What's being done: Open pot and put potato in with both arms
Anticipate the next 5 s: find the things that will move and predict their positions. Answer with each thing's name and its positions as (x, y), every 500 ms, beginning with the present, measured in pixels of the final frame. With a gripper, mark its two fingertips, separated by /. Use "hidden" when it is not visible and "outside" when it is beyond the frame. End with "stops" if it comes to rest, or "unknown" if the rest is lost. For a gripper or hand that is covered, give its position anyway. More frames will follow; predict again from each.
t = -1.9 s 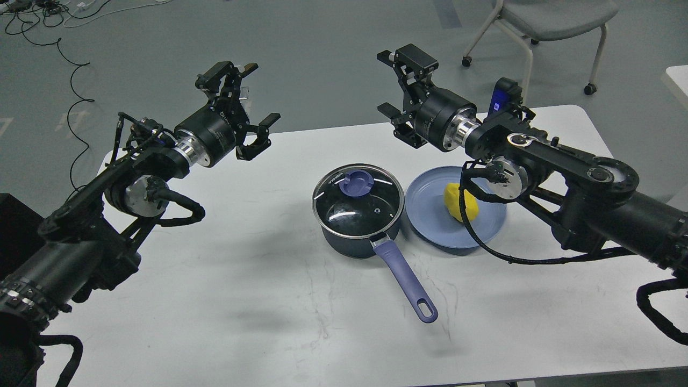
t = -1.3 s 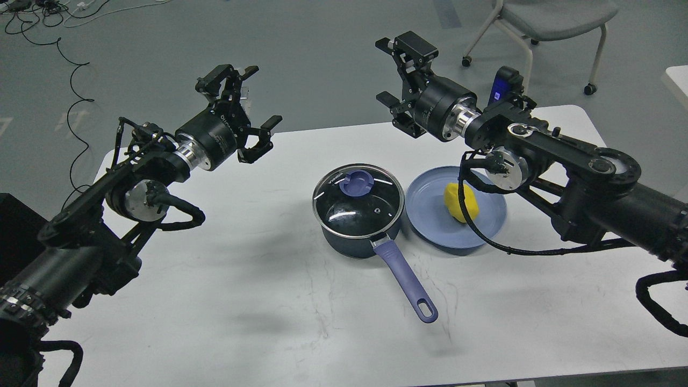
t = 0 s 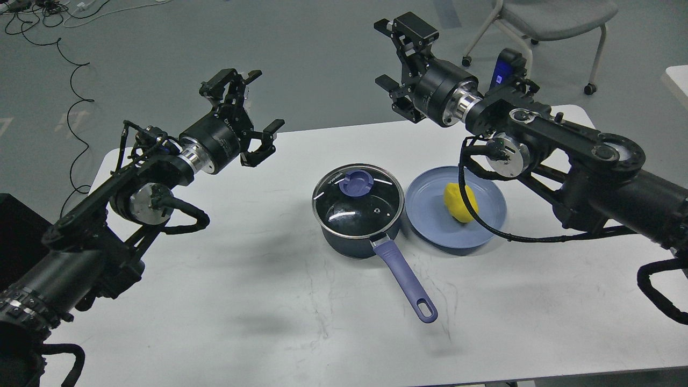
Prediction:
robot's left gripper: (254, 68)/(278, 113) (235, 54)/(262, 98) (270, 30)/(269, 72) (354, 51)/(318, 46) (421, 120)/(386, 79) (438, 155)/(407, 107) (409, 152)/(378, 112) (384, 186)/(355, 152) (386, 186)/(358, 151) (381, 194)/(354, 159) (376, 198)/(350, 165)
robot's right gripper: (380, 23)/(379, 74) (380, 19)/(378, 71) (382, 17)/(381, 69) (393, 12)/(391, 65) (406, 10)/(403, 62) (424, 13)/(419, 65) (457, 48)/(449, 96) (489, 57)/(479, 103) stops

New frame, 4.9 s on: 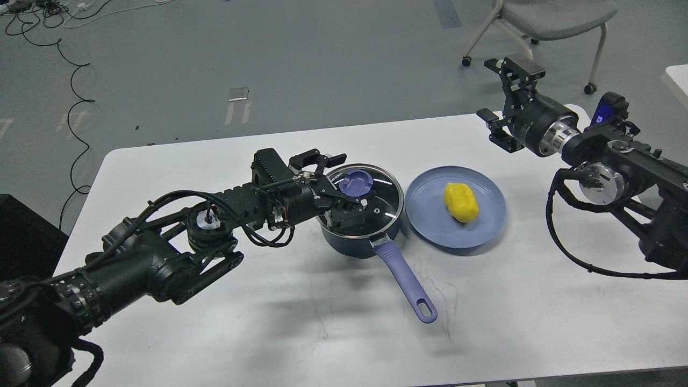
glass lid with blue knob: (358, 200) (359, 200) (360, 201) (339, 176) (267, 190) (232, 219) (231, 235) (228, 241) stops
robot's left gripper: (377, 196)/(350, 162) (374, 192)/(360, 173) (371, 194)/(362, 182) (362, 153)/(355, 143) (261, 169)/(256, 164) (230, 205)/(224, 201) (236, 218)/(227, 212) (241, 241)/(214, 223) (229, 193)/(196, 184) (181, 19)/(190, 61) (175, 30)/(190, 79)
robot's right gripper: (491, 61)/(481, 107) (490, 65)/(481, 110) (491, 66)/(482, 112) (488, 55)/(479, 101) (479, 58)/(471, 104) (480, 44)/(472, 92) (484, 47)/(476, 94) (485, 49)/(477, 95) (482, 43)/(475, 90) (438, 116)/(469, 127) (444, 175)/(479, 173)

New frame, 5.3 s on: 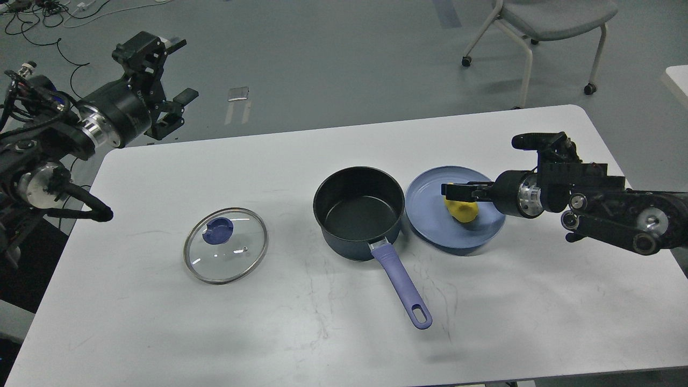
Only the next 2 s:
yellow potato: (461, 202) (438, 183) (406, 157) (354, 185) (358, 211)
robot's left gripper: (176, 33)/(191, 81) (179, 46)/(192, 93) (185, 46)/(198, 93) (182, 46)/(195, 92) (176, 6)/(201, 58)
robot's right gripper: (445, 188)/(478, 187) (445, 197)/(457, 197) (407, 147)/(419, 147) (336, 174)/(373, 172) (336, 44)/(367, 74)

